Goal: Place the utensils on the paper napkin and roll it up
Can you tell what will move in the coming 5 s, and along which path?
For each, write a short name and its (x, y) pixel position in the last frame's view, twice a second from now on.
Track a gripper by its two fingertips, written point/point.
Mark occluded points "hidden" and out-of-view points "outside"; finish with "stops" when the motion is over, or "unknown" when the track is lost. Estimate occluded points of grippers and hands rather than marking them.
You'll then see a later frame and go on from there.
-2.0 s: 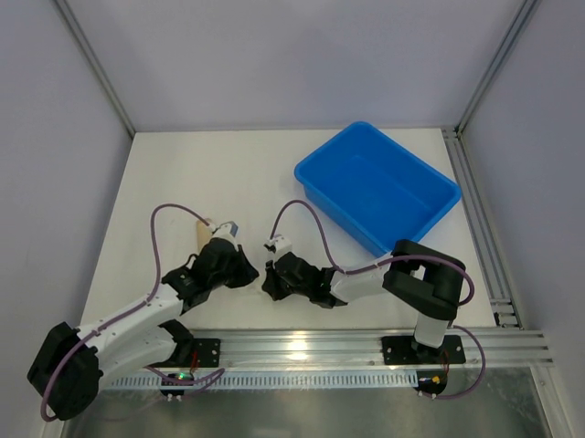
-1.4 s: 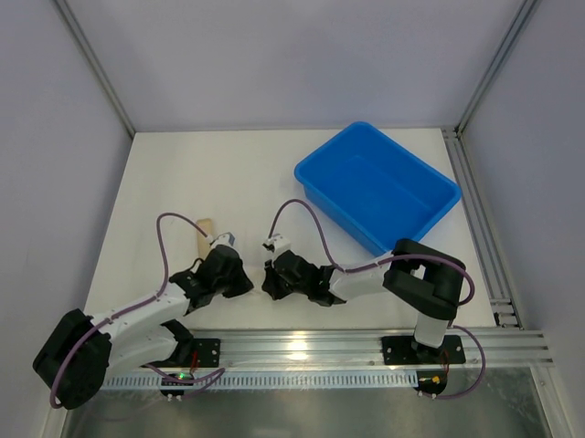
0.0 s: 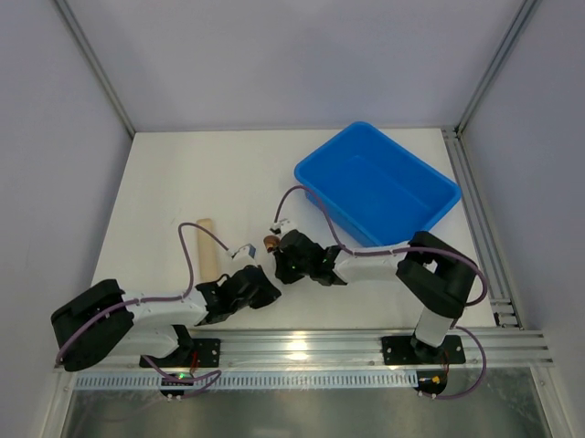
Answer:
robot's left gripper: (279, 292)/(279, 292) (280, 293)/(280, 292) (281, 294)/(281, 294) (258, 278)/(258, 278) (259, 287)/(259, 287) (265, 292)/(265, 292) (265, 292)/(266, 292) (272, 289)/(272, 289) (273, 288)/(273, 288) (281, 283)/(281, 283) (281, 282)/(281, 282)
robot's right gripper: (277, 274)/(278, 274) (278, 285)/(279, 284) (272, 286)/(272, 286) (272, 288)/(272, 288) (272, 287)/(273, 287) (275, 287)/(278, 286) (281, 294)/(287, 292) (279, 293)/(280, 293) (282, 280)/(282, 280) (285, 272)/(286, 272) (290, 290)/(298, 289)

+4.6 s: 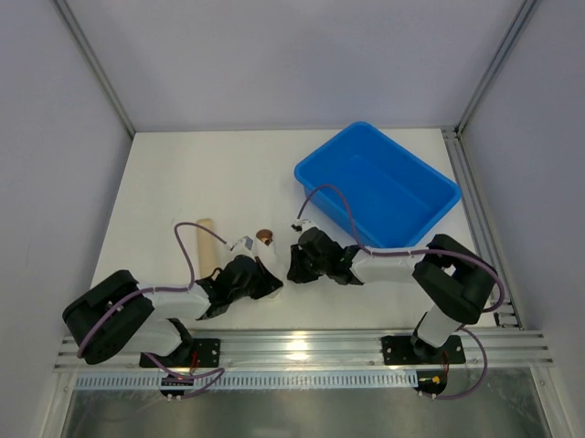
robot's left gripper: (281, 282)/(281, 282) (281, 282)/(281, 282) (281, 282)/(281, 282) (279, 281)/(279, 281) (278, 281)/(278, 281) (275, 284)/(275, 284) (275, 284)/(276, 284) (270, 275)/(271, 275) (268, 261)/(269, 261) stops
robot's right gripper: (289, 276)/(291, 276) (287, 290)/(295, 290) (277, 295)/(285, 296) (273, 293)/(279, 294) (276, 290)/(278, 290) (292, 278)/(292, 278) (283, 273)/(283, 273) (280, 269)/(280, 269) (281, 266)/(281, 266) (280, 265)/(280, 265) (279, 265)/(285, 264)

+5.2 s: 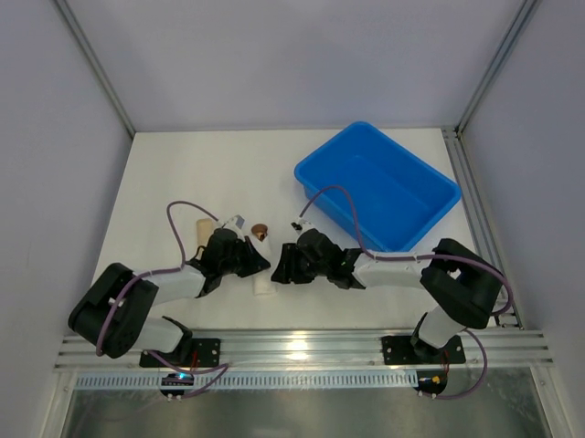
robot's left gripper: (269, 264)/(269, 264) (269, 264)/(269, 264) (268, 265)/(268, 265) (268, 267)/(269, 266) (268, 267)/(268, 267) (268, 268)/(268, 268) (263, 263)/(265, 263) (254, 264)/(263, 261) (241, 277)/(259, 270) (244, 285)/(263, 274) (248, 284)/(267, 272)
robot's right gripper: (273, 277)/(284, 276) (268, 284)/(279, 287) (264, 283)/(274, 287) (264, 282)/(271, 286) (268, 281)/(270, 282) (267, 280)/(267, 280) (270, 281)/(270, 281) (275, 283)/(275, 283) (276, 282)/(276, 282) stops

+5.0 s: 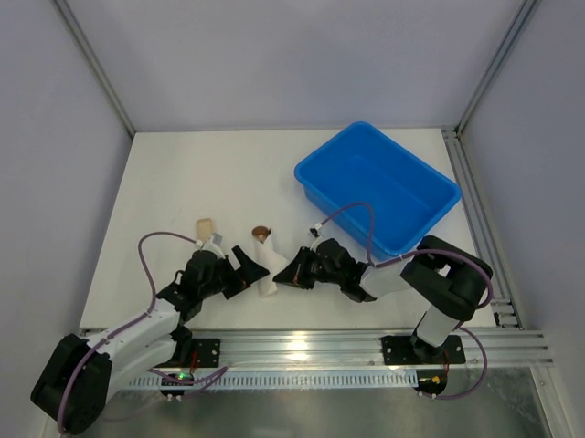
robot's left gripper: (249, 284)/(267, 271) (252, 285)/(269, 272) (257, 284)/(272, 270) (264, 281)/(276, 265) (276, 275)/(284, 260) (273, 273)/(282, 260) stops

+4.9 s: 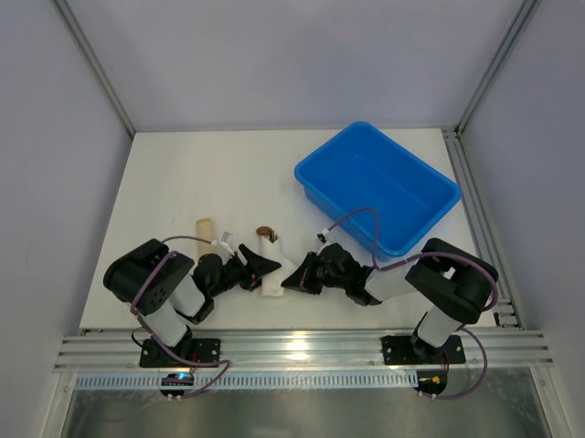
white paper napkin: (275, 268) (276, 268) (276, 268) (276, 268) (275, 268) (274, 268) (275, 263) (272, 263) (266, 264) (259, 265) (258, 263)
copper utensils: (271, 260) (271, 260) (271, 260) (271, 260) (272, 260) (272, 260) (273, 255) (269, 253) (263, 254) (258, 254) (257, 252)
robot's left gripper: (274, 272)/(280, 263) (274, 271)/(279, 265) (274, 274)/(278, 268) (275, 273)/(276, 271) (275, 273)/(276, 271) (276, 273)/(278, 272) (276, 271)/(278, 270) (273, 257)/(274, 258) (260, 270)/(262, 270) stops
robot's right gripper: (283, 284)/(283, 284) (283, 284)/(283, 284) (283, 284)/(283, 284) (283, 285)/(283, 285) (283, 284)/(285, 285) (286, 279)/(295, 280) (291, 271)/(302, 271) (279, 271)/(290, 269) (277, 268)/(291, 262) (263, 275)/(277, 269) (256, 274)/(269, 268)

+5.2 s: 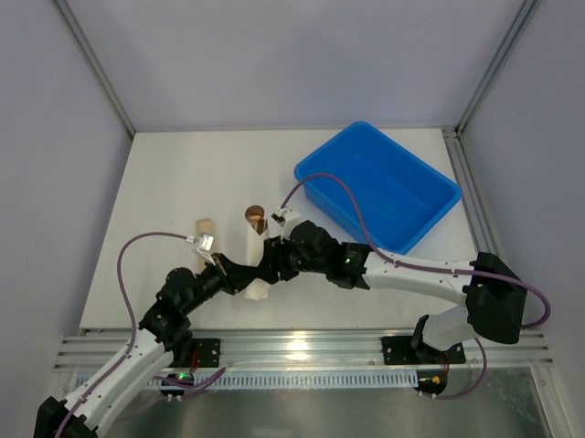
copper utensils: (256, 251) (255, 250) (254, 249) (255, 249) (254, 249) (251, 246) (250, 244) stops
robot's right gripper: (255, 273)/(267, 267) (257, 278)/(270, 272) (256, 277)/(268, 271) (260, 273)/(271, 265) (252, 273)/(262, 265) (250, 266)/(258, 260) (245, 261)/(251, 258) (245, 257)/(248, 256) stops

